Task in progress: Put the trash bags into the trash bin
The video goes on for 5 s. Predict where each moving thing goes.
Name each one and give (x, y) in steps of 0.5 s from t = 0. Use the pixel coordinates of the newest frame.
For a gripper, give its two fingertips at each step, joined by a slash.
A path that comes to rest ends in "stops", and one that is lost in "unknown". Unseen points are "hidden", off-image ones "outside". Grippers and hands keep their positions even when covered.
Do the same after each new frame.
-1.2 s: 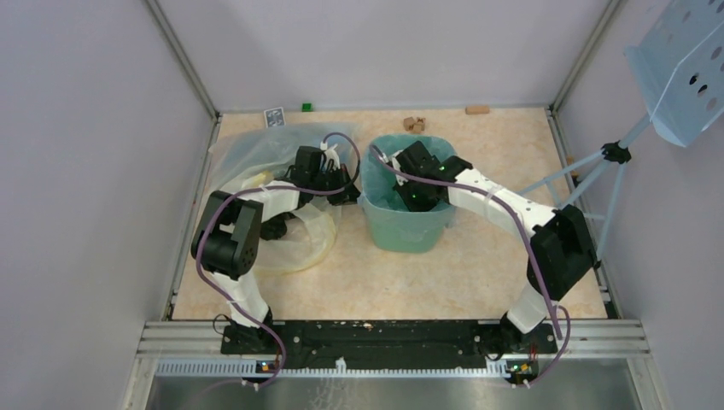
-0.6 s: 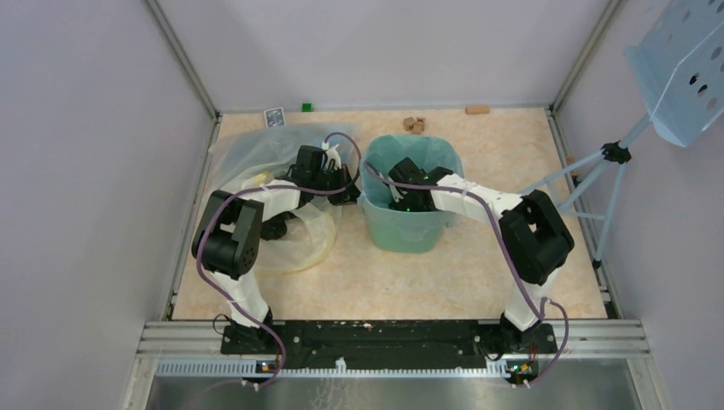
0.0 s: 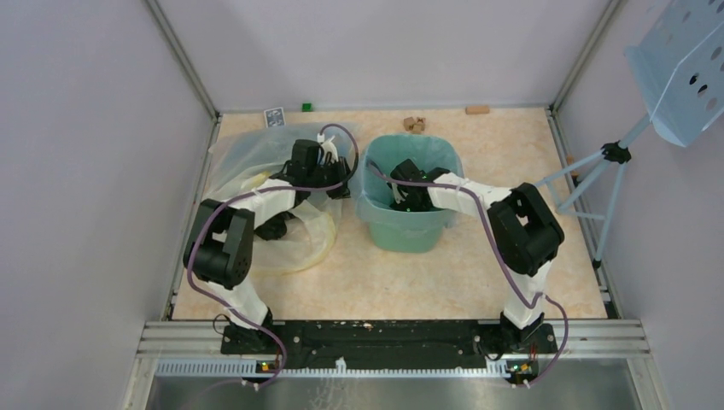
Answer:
robot's left gripper: (366, 193)/(368, 192) (366, 190)/(366, 190) (363, 196)/(365, 195) (335, 190)/(350, 188) (312, 193)/(333, 191) (309, 204)/(335, 206) (298, 207)/(326, 211) (278, 201)/(308, 204) (272, 202)/(302, 207) (277, 199)/(304, 205) (278, 198)/(305, 205)
robot's right gripper: (411, 238)/(411, 238) (411, 236)/(412, 236) (412, 218)/(413, 218) (418, 165)/(419, 165) (460, 164)/(464, 163) (484, 186)/(523, 195) (491, 203)/(525, 213) (497, 207)/(526, 214) (496, 194)/(528, 202) stops

